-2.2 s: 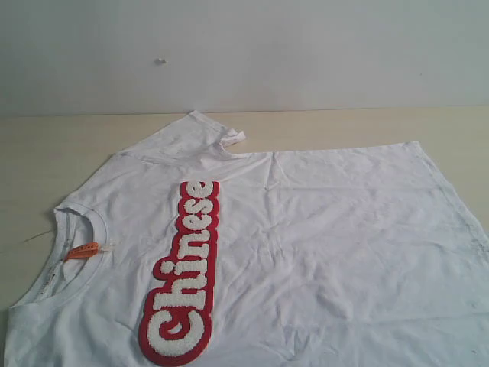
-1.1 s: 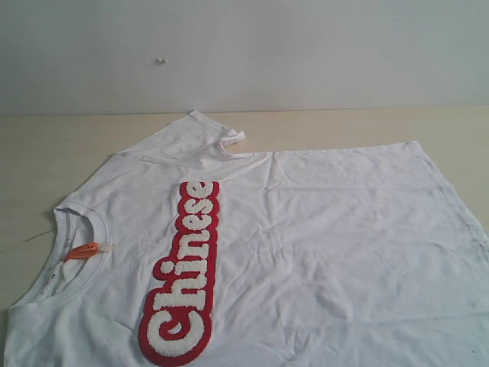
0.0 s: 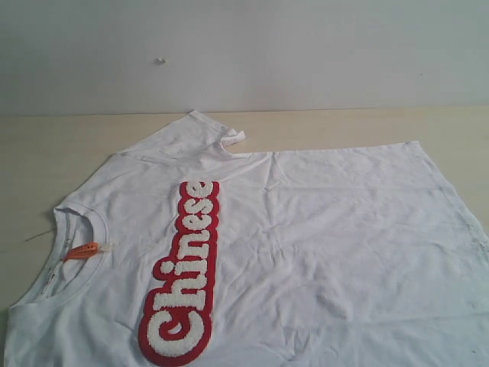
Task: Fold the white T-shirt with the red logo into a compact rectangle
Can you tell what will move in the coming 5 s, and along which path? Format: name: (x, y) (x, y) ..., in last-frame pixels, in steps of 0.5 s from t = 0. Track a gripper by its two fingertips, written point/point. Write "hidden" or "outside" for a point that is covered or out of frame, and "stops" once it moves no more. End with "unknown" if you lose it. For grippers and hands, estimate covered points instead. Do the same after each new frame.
robot's left gripper: outside (37, 112)/(37, 113) (58, 203)/(58, 203) (105, 316)/(105, 317) outside outside outside (123, 277)/(136, 319) (29, 233)/(22, 267) (69, 207)/(57, 272) (74, 206)/(68, 265)
robot's right gripper: outside (485, 30)/(486, 30) (449, 133)/(449, 133) (444, 199)/(449, 198) (434, 182)/(440, 181) (432, 178)/(438, 178) (435, 181)/(441, 180) (461, 214)/(467, 211) (470, 214)/(484, 174) (448, 214)/(460, 176) (433, 206)/(439, 164)

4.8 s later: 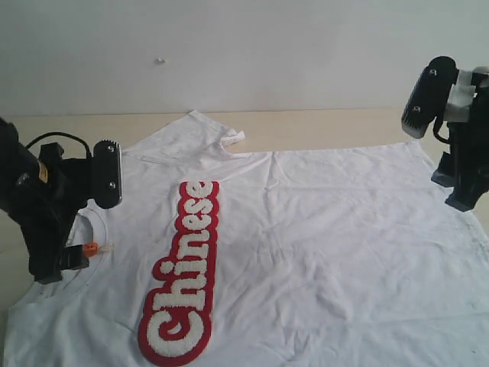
robot's left gripper: (84, 205)/(86, 268) (65, 234)/(50, 292) (61, 238)/(37, 293) (73, 235)/(50, 290) (61, 237)/(42, 291) (63, 244)/(43, 297) (63, 244)/(43, 297) (63, 244)/(43, 297) (63, 244)/(43, 297) (64, 249)/(44, 301) (66, 240)/(44, 294)
robot's right gripper: (436, 185)/(453, 146) (439, 260)/(431, 217) (441, 266)/(431, 228) (460, 278)/(450, 243) (475, 251)/(466, 221) (484, 250)/(472, 220) (476, 246)/(466, 215) (477, 248)/(467, 217) (477, 250)/(470, 220) stops

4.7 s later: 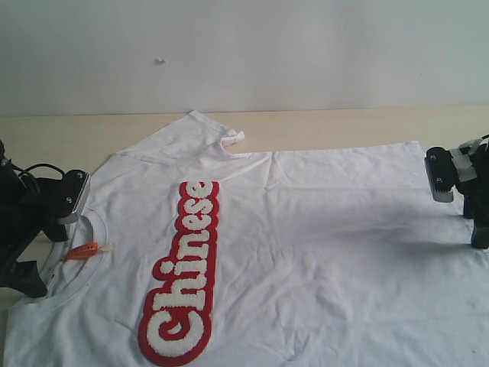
white T-shirt with red logo: (256, 256) (256, 256) (256, 256) (255, 256) (255, 254) (252, 248) (225, 210) (210, 143) (210, 110) (214, 164) (212, 183)
robot's left gripper: (64, 242)/(44, 295) (66, 240)/(44, 294) (67, 240)/(44, 294) (68, 238)/(46, 292) (55, 269)/(53, 273) (38, 254)/(36, 257) outside outside outside outside outside
robot's right gripper: (478, 250)/(471, 220) (478, 250)/(471, 220) (474, 250)/(468, 220) (465, 250)/(461, 221) (465, 236)/(465, 233) (475, 196)/(475, 194) (482, 138)/(483, 135) outside outside outside (434, 114)/(435, 112)

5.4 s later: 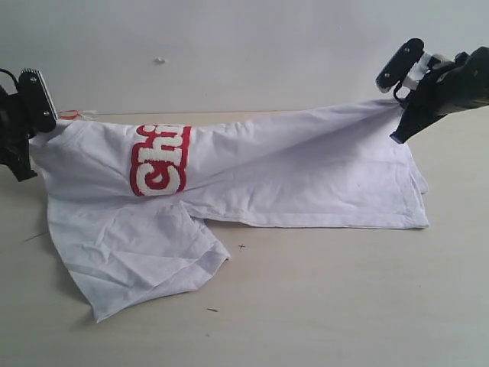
white T-shirt with red logo: (208, 188) (202, 190) (199, 188) (201, 191) (203, 194) (203, 194) (199, 201) (180, 224) (176, 228) stops
robot's left gripper: (40, 121)/(42, 124) (11, 94)/(67, 126) outside/(59, 99) outside/(48, 112) (76, 154)/(77, 155) (110, 240)/(110, 241) (104, 272)/(105, 273) (65, 314)/(65, 314) (98, 216)/(98, 216) (108, 202)/(109, 202) (110, 202)/(110, 202)
robot's right gripper: (409, 106)/(410, 105) (391, 80)/(423, 77) (383, 94)/(389, 94) (383, 118)/(384, 118) (387, 171)/(387, 171) (399, 174)/(400, 174) (400, 179)/(400, 179) (406, 188)/(406, 188) (370, 164)/(392, 167) (354, 156)/(372, 160) (360, 157)/(360, 157)

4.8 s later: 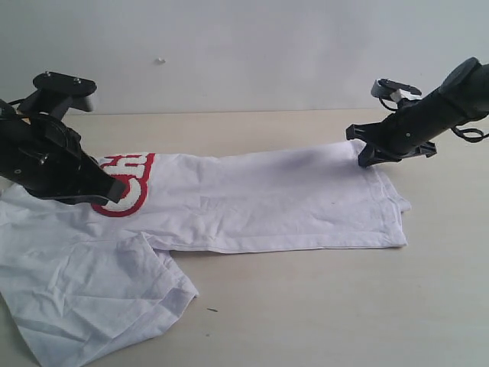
white T-shirt with red logo: (174, 229) (174, 229) (174, 229) (177, 242) (182, 245) stops
robot's left gripper: (109, 202)/(110, 202) (112, 201)/(112, 202) (113, 202)/(113, 203) (113, 202)/(113, 203) (114, 209)/(114, 209) (114, 212)/(114, 212) (121, 272)/(122, 272) (107, 313)/(128, 355) (102, 317)/(117, 345) (94, 318)/(95, 320) (133, 170)/(133, 172)
robot's right gripper: (360, 161)/(361, 162) (353, 143)/(376, 149) (362, 157)/(364, 157) (377, 184)/(379, 184) (382, 148)/(407, 149) (389, 171)/(390, 171) (385, 177)/(385, 177) (368, 179)/(368, 179) (367, 175)/(368, 175) stops

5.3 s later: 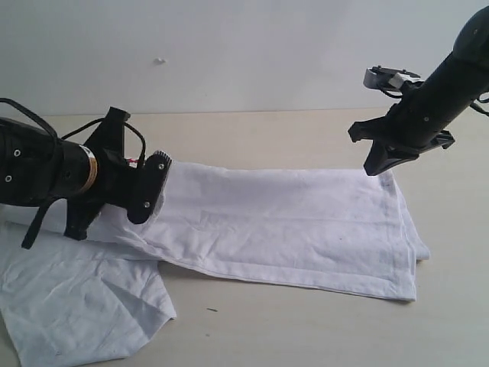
white T-shirt with red logo: (183, 245) (183, 245) (183, 245) (183, 245) (183, 245) (186, 245) (191, 246) stops
robot's left gripper: (127, 177)/(126, 180) (136, 125)/(139, 167) (119, 100)/(131, 142) (115, 160)/(116, 160) (146, 226)/(146, 226) (115, 297)/(115, 297) outside (139, 322)/(139, 322) (125, 243)/(126, 243) (140, 250)/(140, 251) (140, 179)/(140, 179)
robot's right gripper: (367, 171)/(367, 171) (367, 170)/(367, 170) (367, 168)/(367, 168) (367, 168)/(367, 168) (372, 189)/(372, 189) (376, 213)/(376, 213) (375, 201)/(375, 200) (369, 173)/(369, 173) stops

